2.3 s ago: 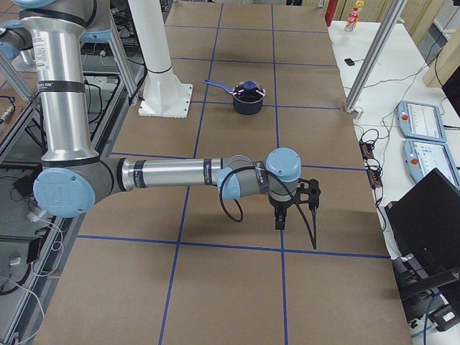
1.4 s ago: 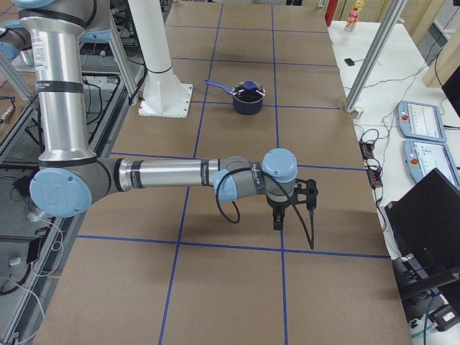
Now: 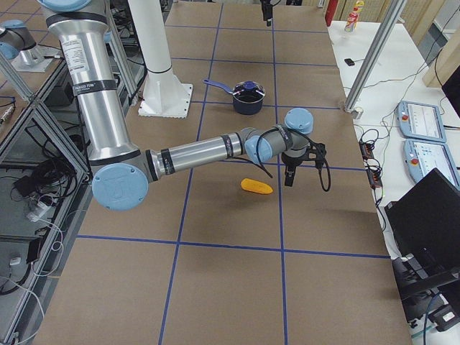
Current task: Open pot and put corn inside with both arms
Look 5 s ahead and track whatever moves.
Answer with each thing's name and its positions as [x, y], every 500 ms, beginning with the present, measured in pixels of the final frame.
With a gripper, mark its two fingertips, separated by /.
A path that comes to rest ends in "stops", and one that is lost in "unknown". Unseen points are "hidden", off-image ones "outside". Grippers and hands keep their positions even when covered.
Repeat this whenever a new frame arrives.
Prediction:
robot's left gripper: [265, 21]/[268, 26] [254, 39]/[258, 45] [253, 49]/[258, 56] [251, 59]/[255, 67] [252, 63]/[256, 71] [252, 63]/[257, 72] [251, 68]/[255, 77] [249, 77]/[253, 86] [250, 81]/[254, 90] stops
robot's right gripper: [290, 165]/[288, 185] [282, 167]/[280, 185] [272, 172]/[271, 189] [265, 175]/[265, 191] [260, 174]/[260, 190] [258, 177]/[257, 193] [257, 181]/[256, 196] [257, 180]/[257, 195] stops

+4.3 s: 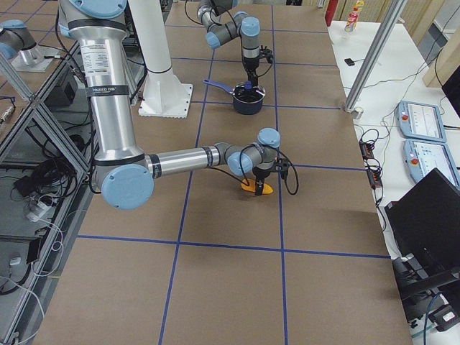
glass lid with blue knob: [249, 90] [249, 90] [249, 90] [249, 89] [249, 88] [249, 79] [249, 69] [250, 60] [252, 52] hidden hidden
yellow corn cob: [257, 187] [257, 186] [257, 185] [257, 184] [257, 183] [263, 166] [268, 148] [268, 128] [265, 109] [260, 96] [253, 89]
robot's left gripper: [250, 81]/[254, 91] [251, 83]/[253, 90] [251, 83]/[253, 90] [251, 83]/[253, 90] [250, 82]/[253, 89] [250, 75]/[251, 81] [251, 61]/[251, 67] [254, 49]/[253, 56] [256, 43]/[255, 49] [258, 37]/[257, 43] [261, 35]/[259, 40]
robot's right gripper: [258, 180]/[257, 194] [259, 180]/[257, 192] [259, 180]/[258, 191] [259, 182]/[258, 190] [259, 181]/[259, 188] [266, 173]/[265, 181] [271, 150]/[270, 157] [272, 124]/[269, 131] [268, 108]/[265, 114] [264, 93]/[261, 99] [254, 88]/[251, 93]

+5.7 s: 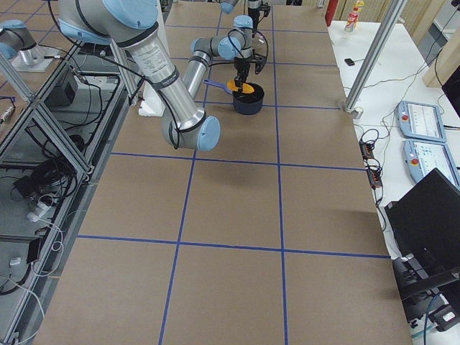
yellow corn cob: [240, 87] [240, 87] [239, 88] [240, 88] [243, 89] [246, 91] [249, 93] [247, 96] [246, 99] stops
robot's left gripper: [255, 32]/[253, 37] [254, 32]/[252, 37] [255, 33]/[252, 38] [255, 32]/[252, 38] [256, 24]/[253, 30] [256, 13]/[252, 18] [254, 8]/[250, 13] [254, 7]/[250, 12] [258, 1]/[254, 6] outside outside
robot's right gripper: [243, 87]/[240, 92] [241, 89]/[238, 93] [241, 88]/[238, 93] [241, 88]/[238, 92] [243, 88]/[240, 93] [249, 91]/[246, 96] [251, 93]/[248, 98] [258, 87]/[253, 97] [275, 88]/[272, 100] [291, 112]/[292, 127] [300, 150]/[305, 169]

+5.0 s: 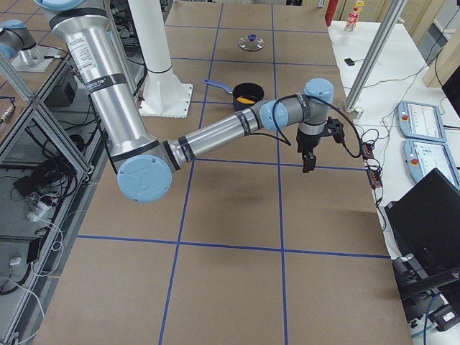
robot's right gripper: [300, 152]/[305, 171] [297, 185]/[304, 207] [286, 209]/[292, 233] [286, 209]/[292, 233] [288, 203]/[293, 227] [288, 201]/[293, 225] [290, 201]/[294, 225] [283, 199]/[286, 223] [276, 201]/[279, 225] stops

